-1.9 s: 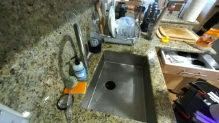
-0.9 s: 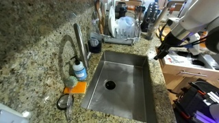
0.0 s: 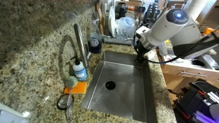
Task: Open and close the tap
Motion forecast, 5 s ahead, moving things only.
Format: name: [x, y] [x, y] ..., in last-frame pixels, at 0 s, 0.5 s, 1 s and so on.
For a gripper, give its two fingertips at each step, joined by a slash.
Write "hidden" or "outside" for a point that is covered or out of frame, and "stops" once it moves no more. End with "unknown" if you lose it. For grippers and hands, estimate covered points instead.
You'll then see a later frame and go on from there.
gripper: [134, 49]/[135, 60] [122, 46]/[122, 58] [105, 51]/[109, 65] [109, 49]/[116, 60] [105, 49]/[113, 60] [107, 50]/[115, 60] [96, 49]/[105, 57] [90, 41]/[99, 50] [94, 36]/[101, 46] [89, 43]/[97, 53] [86, 40]/[95, 50]

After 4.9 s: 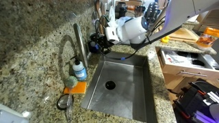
gripper: [88, 43]/[97, 53] [82, 34]/[90, 45] [83, 39]/[90, 50] [82, 37]/[90, 47] [81, 37]/[89, 47] [80, 39]/[87, 50] [78, 36]/[86, 46] [80, 39]/[87, 50] [79, 38]/[86, 49] [79, 37]/[86, 47] [79, 37]/[87, 46]

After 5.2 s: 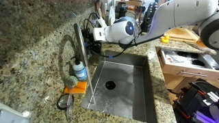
gripper: [79, 37]/[88, 46] [80, 37]/[88, 46] [80, 35]/[88, 45] [84, 34]/[92, 45] [93, 43]/[101, 53] [93, 32]/[99, 42] [91, 34]/[96, 44] [90, 39]/[96, 48] [87, 42]/[94, 50] [79, 41]/[86, 50] [80, 42]/[87, 52]

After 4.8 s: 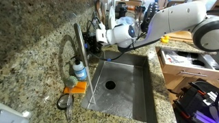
gripper: [78, 40]/[85, 50] [84, 44]/[91, 53] [87, 41]/[95, 50] [89, 39]/[96, 47] [85, 38]/[92, 47] [83, 40]/[91, 48] [79, 48]/[89, 53] [80, 48]/[89, 52] [80, 44]/[89, 50] [79, 39]/[87, 47] [79, 34]/[85, 45]

